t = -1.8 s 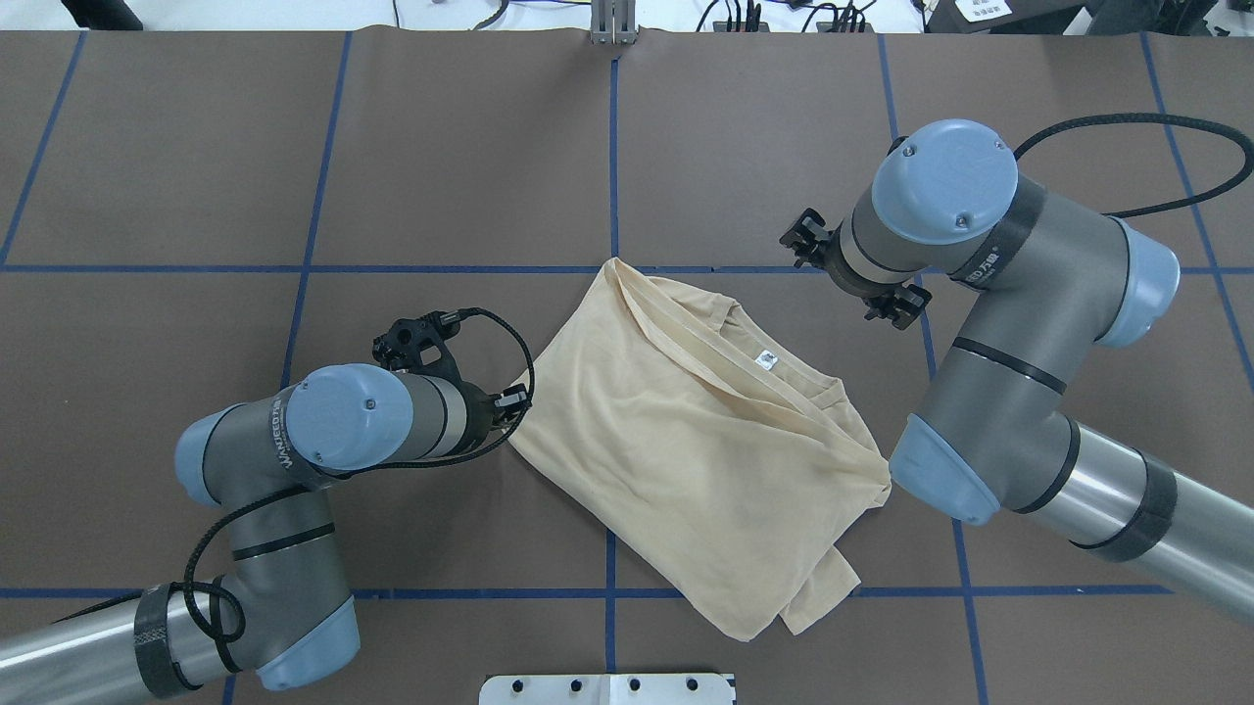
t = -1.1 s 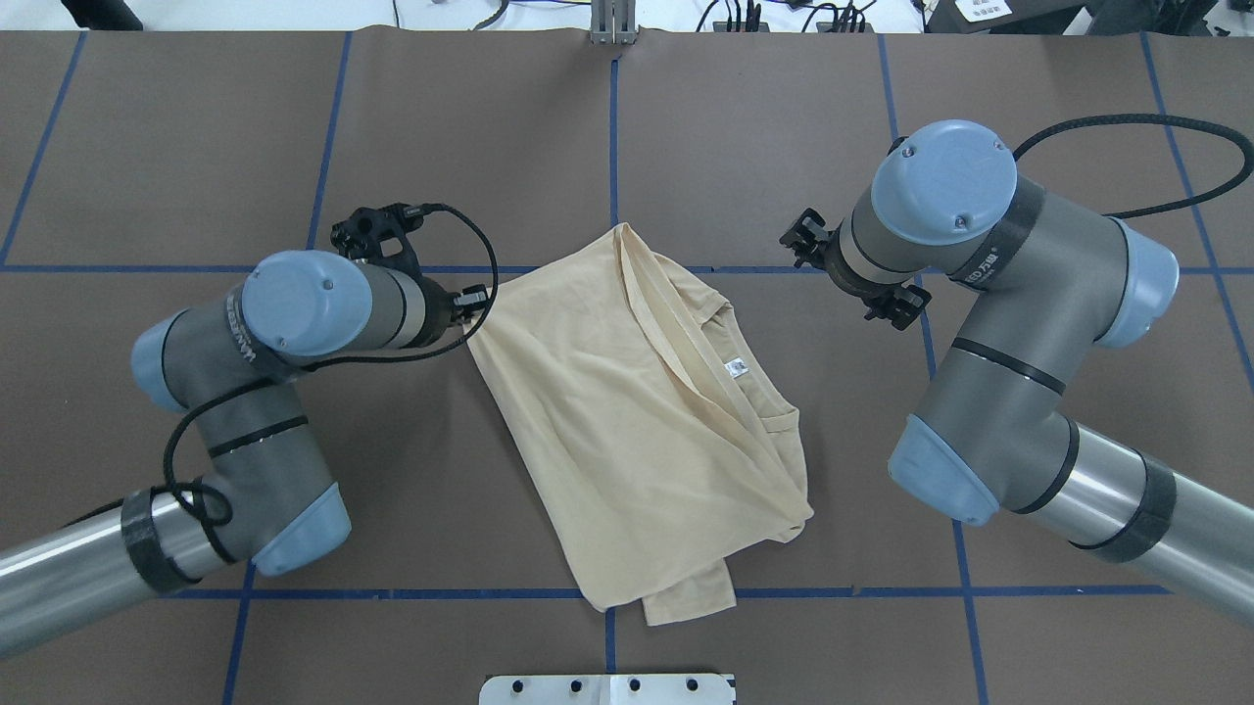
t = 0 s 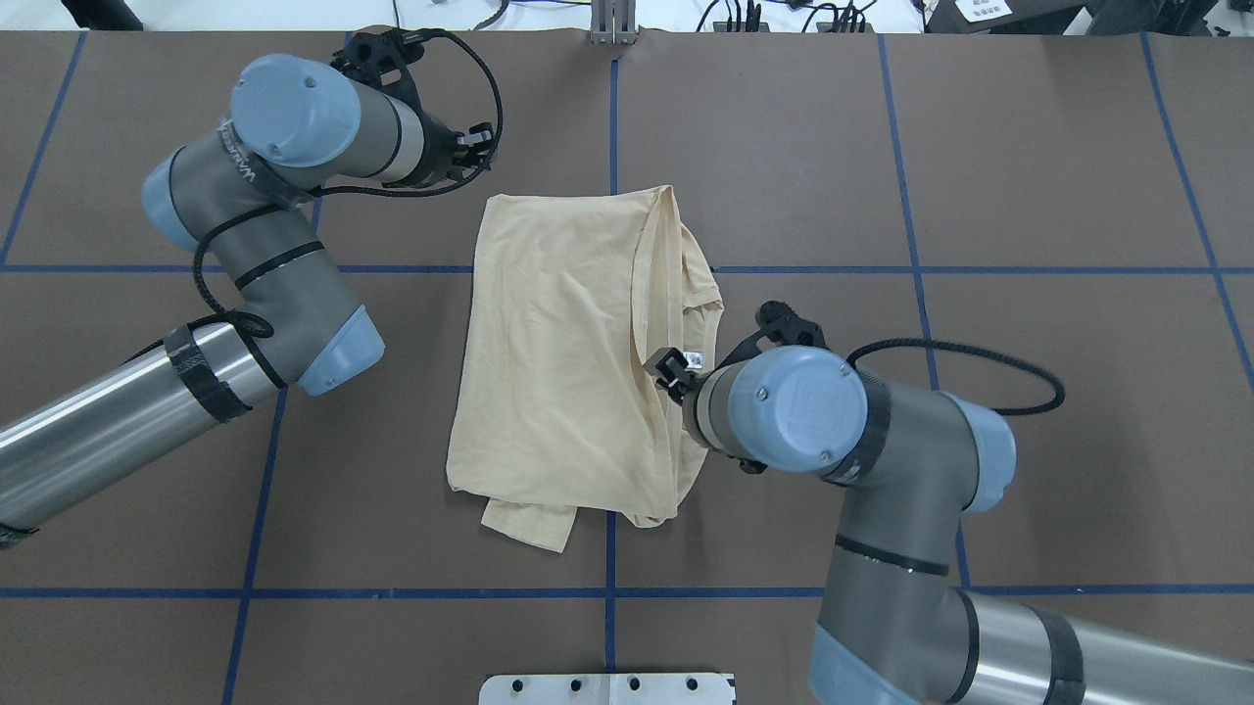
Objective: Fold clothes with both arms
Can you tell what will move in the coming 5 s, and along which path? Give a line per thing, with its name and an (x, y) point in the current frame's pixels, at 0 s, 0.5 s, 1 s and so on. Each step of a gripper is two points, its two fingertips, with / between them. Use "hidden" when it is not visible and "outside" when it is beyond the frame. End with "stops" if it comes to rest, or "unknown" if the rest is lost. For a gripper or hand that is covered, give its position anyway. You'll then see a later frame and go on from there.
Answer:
cream shirt: (580, 358) (580, 358) (580, 358) (580, 358) (581, 359) (583, 361) (588, 371) (595, 384) stops
robot's left gripper: (462, 172)/(487, 164) (454, 175)/(480, 166) (454, 174)/(480, 165) (453, 174)/(479, 165) (454, 172)/(480, 163) (451, 179)/(477, 169) (449, 317)/(473, 302) (466, 456)/(488, 439) (470, 498)/(492, 480) (469, 520)/(492, 503) (472, 528)/(491, 513)
robot's right gripper: (665, 388)/(720, 443) (648, 451)/(696, 511) (651, 459)/(694, 515) (656, 468)/(685, 507) (666, 483)/(671, 489) (671, 479)/(672, 481) (688, 500)/(689, 501) (695, 513)/(696, 514) stops

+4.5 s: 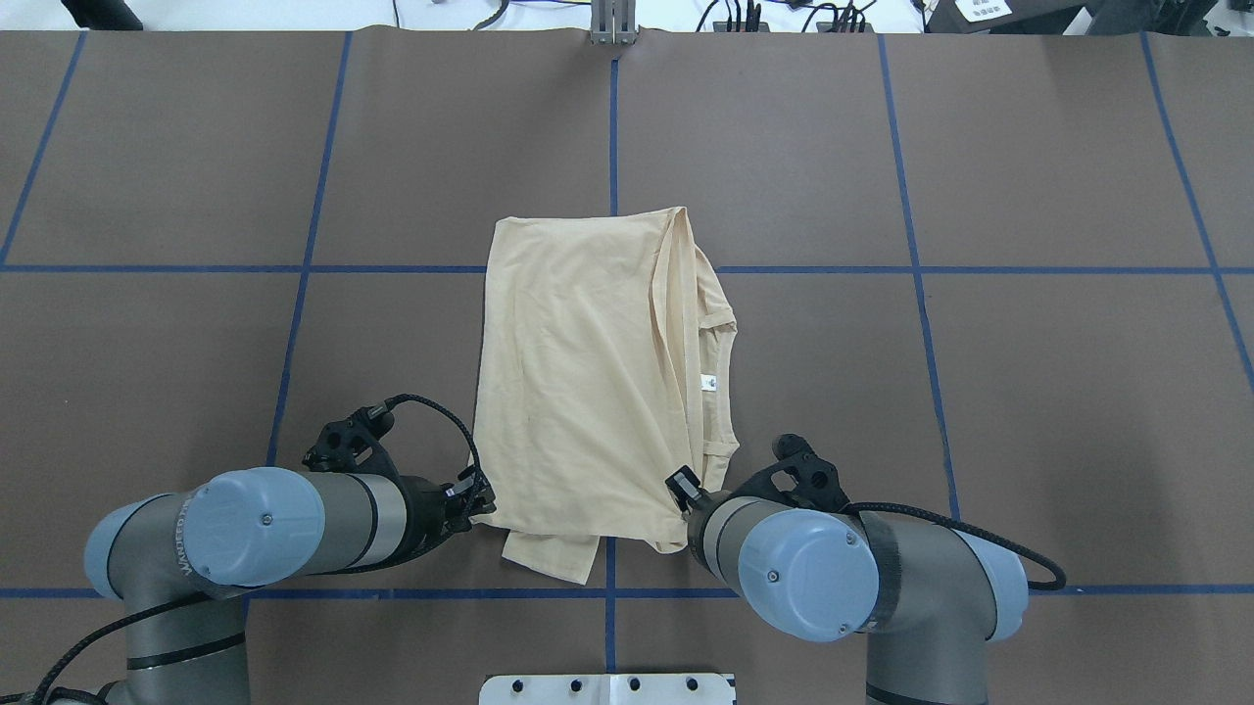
cream shirt: (596, 386) (596, 386) (596, 386) (594, 394) (587, 420) (595, 364) (593, 334) (592, 313) stops
robot's left gripper: (469, 520)/(492, 503) (472, 528)/(491, 513) (481, 526)/(481, 525) (475, 537)/(475, 537) (464, 560)/(464, 560) (468, 382)/(468, 382) (446, 257)/(446, 257) (428, 211)/(447, 199) (390, 168)/(418, 154) (269, 123)/(300, 119) (31, 73)/(66, 84)
robot's right gripper: (693, 514)/(694, 515) (691, 512)/(692, 514) (690, 512)/(692, 513) (692, 511)/(693, 513) (706, 500)/(707, 502) (701, 362)/(702, 364) (688, 272)/(689, 273) (670, 189)/(689, 211) (718, 97)/(770, 143) (891, 74)/(958, 99) (1134, 64)/(1209, 69)

